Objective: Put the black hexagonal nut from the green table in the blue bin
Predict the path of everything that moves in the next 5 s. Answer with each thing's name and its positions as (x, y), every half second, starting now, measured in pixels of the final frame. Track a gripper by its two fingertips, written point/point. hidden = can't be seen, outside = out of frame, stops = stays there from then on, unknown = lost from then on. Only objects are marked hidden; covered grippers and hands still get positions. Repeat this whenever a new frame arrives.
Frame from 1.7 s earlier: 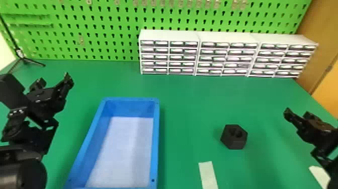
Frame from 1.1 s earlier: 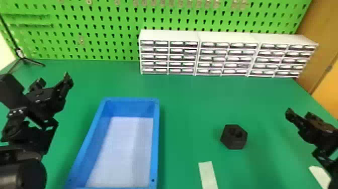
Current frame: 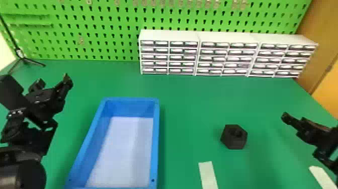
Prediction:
robot's left gripper: (47, 78)/(69, 74) (47, 78)/(69, 74) (45, 79)/(68, 74) (43, 80)/(66, 75) (40, 81)/(63, 76) (38, 82)/(61, 77) (38, 82)/(61, 77) (38, 81)/(62, 76) (38, 81)/(61, 76) (41, 80)/(64, 75) (43, 80)/(66, 75)
robot's right gripper: (284, 112)/(300, 117) (277, 114)/(296, 118) (274, 117)/(293, 120) (258, 127)/(277, 128) (252, 135)/(271, 136) (249, 137)/(268, 138) (249, 136)/(267, 137) (247, 135)/(265, 136) (246, 134)/(264, 134) (245, 130)/(263, 131) (235, 123)/(253, 124)

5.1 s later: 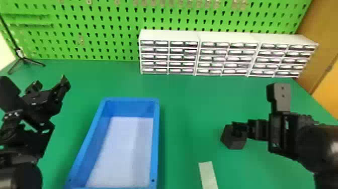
robot's left gripper: (44, 80)/(67, 75) (46, 80)/(69, 76) (47, 80)/(70, 76) (47, 80)/(70, 76) (47, 81)/(70, 76) (48, 81)/(70, 77) (49, 82)/(71, 77) stops
robot's right gripper: (233, 123)/(250, 124) (227, 122)/(243, 122) (221, 124)/(237, 124) (218, 125)/(233, 125) (217, 128)/(231, 128) (216, 131)/(230, 131) (215, 132)/(230, 132) (215, 135)/(230, 135) (215, 135)/(228, 135) (215, 135)/(222, 135) (214, 133)/(221, 133)

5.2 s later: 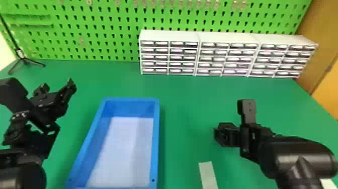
black hexagonal nut: (228, 135) (259, 118) (309, 81) (292, 33) (225, 15) (177, 41) (136, 66) (123, 85) (116, 108) (109, 155) (113, 138)
robot's left gripper: (51, 83)/(73, 78) (52, 84)/(74, 79) (53, 84)/(75, 80) (55, 84)/(77, 80) (57, 85)/(79, 81) stops
robot's right gripper: (215, 131)/(222, 131) (248, 112)/(254, 113) (295, 73)/(303, 74) (277, 29)/(284, 28) (212, 16)/(219, 14) (156, 43)/(162, 40) (124, 72)/(129, 68) (112, 88)/(117, 84) (107, 97)/(118, 87) (108, 100)/(121, 89) (117, 94)/(130, 84)

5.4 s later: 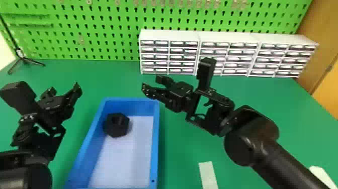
robot's left gripper: (58, 87)/(79, 82) (58, 87)/(79, 83) (57, 87)/(79, 82) (57, 86)/(78, 82) (56, 77)/(77, 72) (59, 65)/(81, 62) (63, 58)/(85, 57) (60, 57)/(82, 56) (57, 60)/(79, 59) stops
robot's right gripper: (140, 82)/(152, 76) (171, 73)/(183, 70) (201, 74)/(214, 74) (229, 77)/(243, 79) (252, 82)/(266, 85) (265, 88)/(279, 92) (271, 89)/(285, 93) (272, 89)/(287, 94) (273, 88)/(287, 93) (272, 88)/(287, 92) (272, 85)/(286, 89)

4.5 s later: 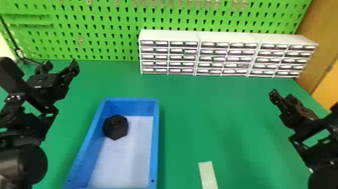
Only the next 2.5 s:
robot's right gripper: (272, 88)/(287, 92) (272, 85)/(286, 89) (273, 83)/(288, 87) stops

